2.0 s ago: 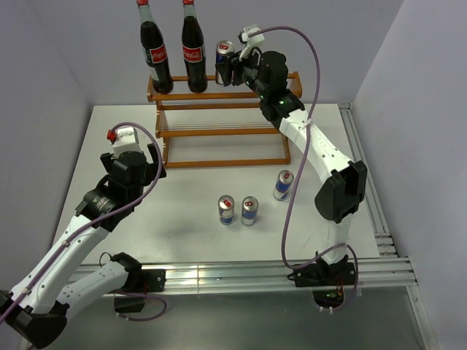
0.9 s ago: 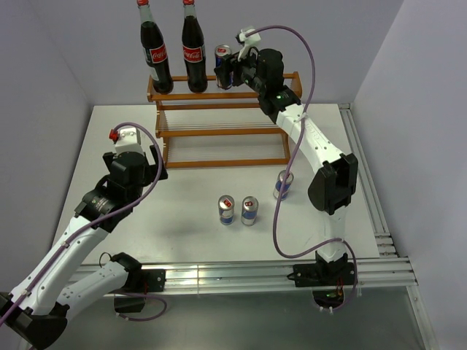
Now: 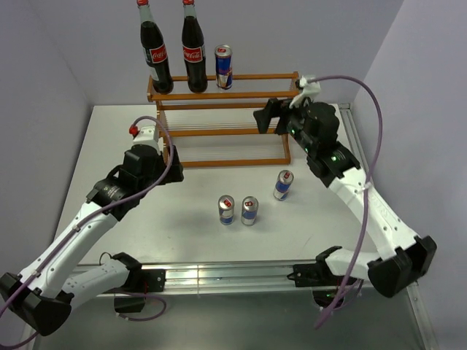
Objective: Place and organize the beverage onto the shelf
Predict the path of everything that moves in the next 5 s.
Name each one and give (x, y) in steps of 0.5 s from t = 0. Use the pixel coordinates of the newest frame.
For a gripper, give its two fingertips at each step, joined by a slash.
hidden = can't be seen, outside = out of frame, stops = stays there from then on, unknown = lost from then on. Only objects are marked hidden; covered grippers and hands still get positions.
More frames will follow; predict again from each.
Red Bull can: (226, 209) (226, 209) (226, 209) (224, 210) (212, 207) (209, 214) (214, 229) (217, 241) (217, 232) (233, 176) (259, 107)
robot's left gripper: (155, 170)/(182, 167) (209, 188)/(236, 193) (212, 197)/(237, 201) (220, 199)/(232, 201) (203, 194)/(217, 196) (203, 201)/(213, 210) (212, 221)/(217, 233) (212, 222)/(217, 234) (203, 197)/(216, 222) (149, 164)/(177, 169) (142, 169)/(171, 168)
robot's right gripper: (255, 112)/(281, 108) (271, 166)/(295, 164) (277, 172)/(300, 170) (274, 177)/(296, 174) (250, 191)/(264, 180) (217, 232)/(220, 208) (213, 243)/(212, 222) (212, 248)/(210, 233) (211, 240)/(211, 224) (223, 178)/(235, 168) (250, 110)/(266, 106)

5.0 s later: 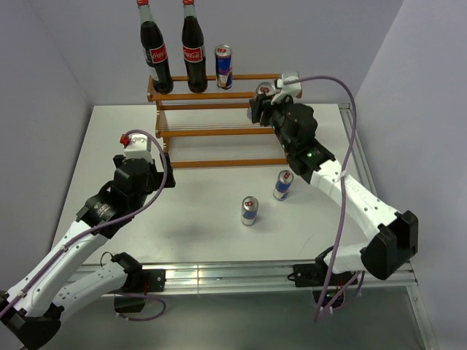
Red Bull can: (260, 101) (253, 67) (248, 69) stops
Red Bull can: (250, 211) (250, 211) (250, 211) (250, 211) (250, 211) (250, 211) (250, 211) (250, 211) (250, 211) (239, 211) (231, 219)
robot's left gripper: (142, 169)/(171, 168) (144, 170)/(173, 170) (146, 171)/(174, 170) (146, 171)/(175, 170) (147, 171)/(175, 171) (155, 169)/(182, 165) (194, 178)/(221, 178) (238, 190)/(265, 197) (242, 200)/(259, 205) (233, 199)/(248, 204) (219, 191)/(231, 199)
robot's right gripper: (251, 100)/(268, 96) (244, 66)/(261, 61) (240, 69)/(256, 63) (239, 68)/(254, 63) (235, 73)/(259, 65) (256, 94)/(283, 90) (279, 153)/(306, 154) (299, 163)/(326, 168) (294, 166)/(320, 169) (280, 170)/(304, 169) (234, 207)/(243, 191)

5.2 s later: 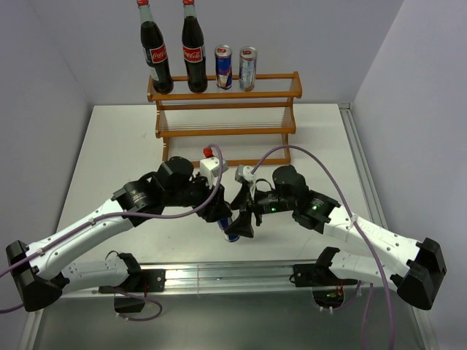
Red Bull can: (227, 223) (231, 236) (231, 211) (247, 174) (274, 120) (279, 81) (273, 71) (269, 70) stops
robot's left gripper: (223, 203)/(231, 213) (229, 214)/(234, 226) (214, 182)/(232, 202) (157, 159)/(188, 160) (139, 159)/(169, 156) (137, 165)/(165, 161) (139, 164)/(166, 160) (140, 164)/(167, 160) (142, 164)/(169, 161) (143, 164)/(171, 162) (148, 164)/(175, 162)
robot's right gripper: (224, 231)/(227, 209) (227, 242)/(226, 227) (223, 231)/(225, 216) (236, 175)/(250, 166) (271, 118)/(288, 115) (271, 75)/(288, 71) (264, 74)/(279, 68) (260, 71)/(275, 66) (260, 71)/(278, 65) (259, 72)/(284, 64) (276, 83)/(303, 81)

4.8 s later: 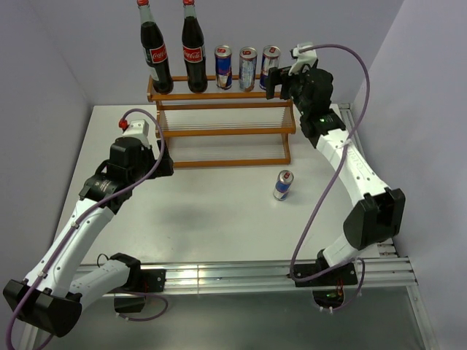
Red Bull can: (283, 185) (283, 185) (283, 185) hidden (283, 185) (283, 184) (258, 175) (226, 172) (223, 192) (225, 201) (226, 200)
robot's left gripper: (145, 164)/(172, 162) (166, 158)/(191, 157) (239, 175)/(264, 183) (273, 182)/(297, 194) (275, 177)/(295, 187) (280, 174)/(293, 181) (249, 169)/(263, 174) (215, 161)/(229, 164) (213, 179)/(224, 185) (217, 186)/(225, 194) (211, 173)/(226, 188)
robot's right gripper: (267, 78)/(293, 72) (285, 112)/(310, 117) (309, 149)/(335, 156) (319, 156)/(344, 165) (318, 158)/(343, 166) (313, 159)/(338, 165) (291, 166)/(312, 167) (240, 187)/(253, 179) (221, 201)/(229, 182) (220, 211)/(219, 196) (222, 215)/(222, 199)

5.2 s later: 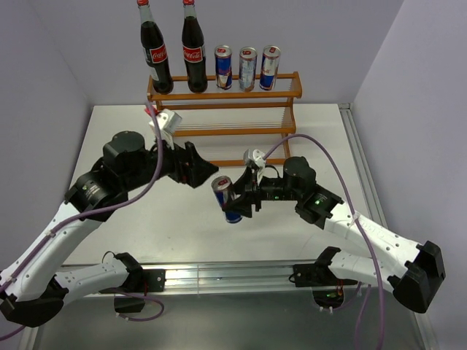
Red Bull can: (227, 199) (255, 157) (285, 114) (293, 84) (291, 72) (288, 70) (285, 68) stops
robot's left gripper: (196, 156)/(217, 167) (155, 167)/(184, 169) (152, 168)/(181, 169) (153, 168)/(182, 170) (153, 167)/(181, 169) (154, 169)/(182, 171) (154, 169)/(182, 171) (154, 169)/(182, 171) (154, 169)/(182, 171) (154, 169)/(182, 171) (146, 167)/(175, 167)
robot's right gripper: (222, 206)/(225, 192) (247, 158)/(260, 150) (277, 113)/(293, 109) (287, 80)/(304, 76) (282, 73)/(297, 67) (279, 71)/(292, 65) (276, 71)/(288, 64) (275, 70)/(288, 63) (277, 69)/(290, 62) (274, 73)/(292, 65) (280, 78)/(302, 69)

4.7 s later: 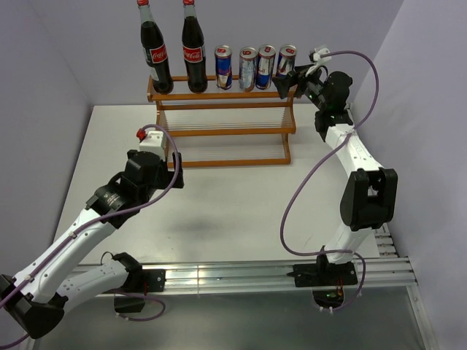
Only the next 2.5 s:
robot's left gripper: (153, 168)/(181, 170) (133, 165)/(162, 162) (114, 163)/(142, 155) (107, 166)/(135, 157) (108, 173)/(137, 165) (109, 172)/(138, 165)
robot's right gripper: (274, 78)/(295, 68) (292, 80)/(318, 79) (306, 122)/(336, 124) (323, 164)/(354, 166) (313, 175)/(342, 177) (311, 174)/(340, 176)

